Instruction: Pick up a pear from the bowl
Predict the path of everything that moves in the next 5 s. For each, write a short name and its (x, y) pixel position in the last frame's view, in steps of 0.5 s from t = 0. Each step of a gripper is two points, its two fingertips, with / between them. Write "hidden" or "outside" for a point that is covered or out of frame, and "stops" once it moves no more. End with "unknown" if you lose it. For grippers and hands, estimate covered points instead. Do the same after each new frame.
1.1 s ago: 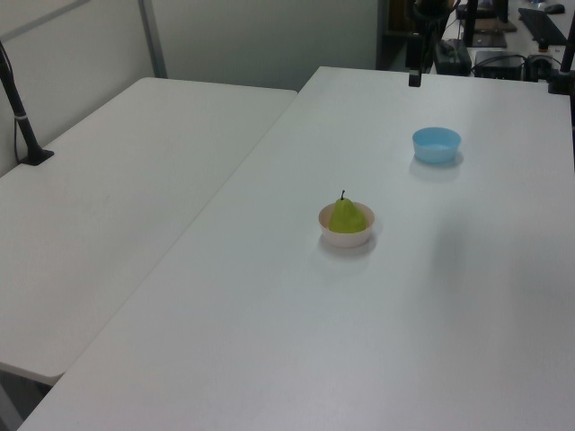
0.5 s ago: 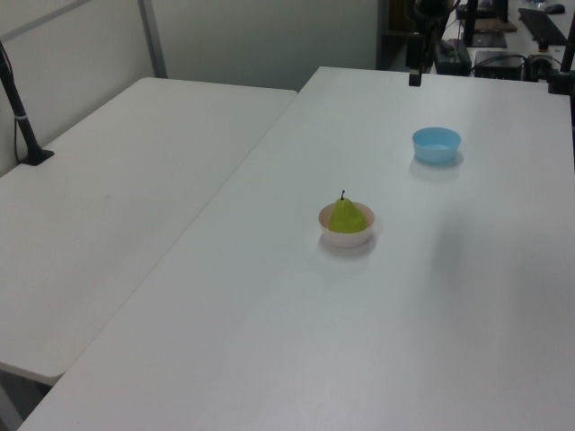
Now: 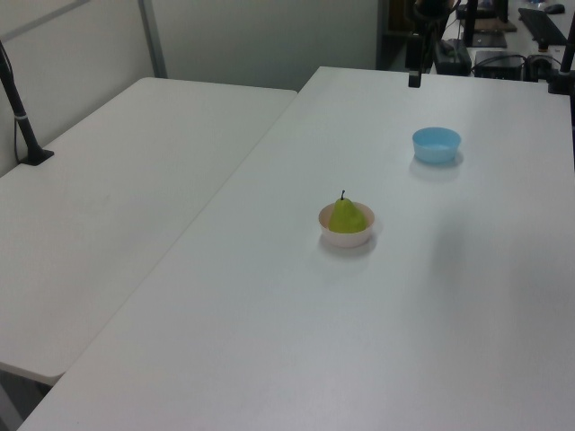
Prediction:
green pear: (347, 218) (347, 218) (347, 218) (347, 218) (347, 218) (347, 218) (347, 218) (346, 217) (344, 200) (354, 146) (361, 143)
black robot gripper: (414, 86)/(412, 72) (393, 112)/(393, 96) (366, 148)/(369, 130) (356, 185)/(357, 166) (350, 209)/(350, 190) (352, 224)/(350, 205) (348, 230)/(348, 212) (348, 229)/(347, 213) (346, 210)/(346, 194) (356, 156)/(357, 141) (362, 152)/(363, 138)

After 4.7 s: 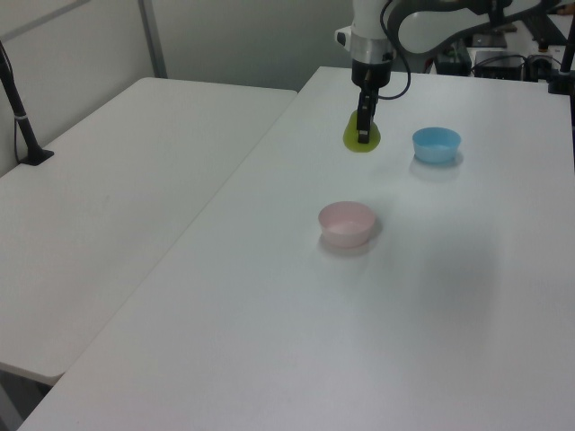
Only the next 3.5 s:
green pear: (361, 133) (360, 151) (359, 163) (362, 169) stops
black robot gripper: (363, 142)/(364, 128) (361, 160)/(362, 146) (359, 172)/(360, 158) (358, 171)/(360, 156) (364, 146)/(366, 131) (390, 104)/(390, 89) (411, 82)/(411, 67) (414, 79)/(414, 65)

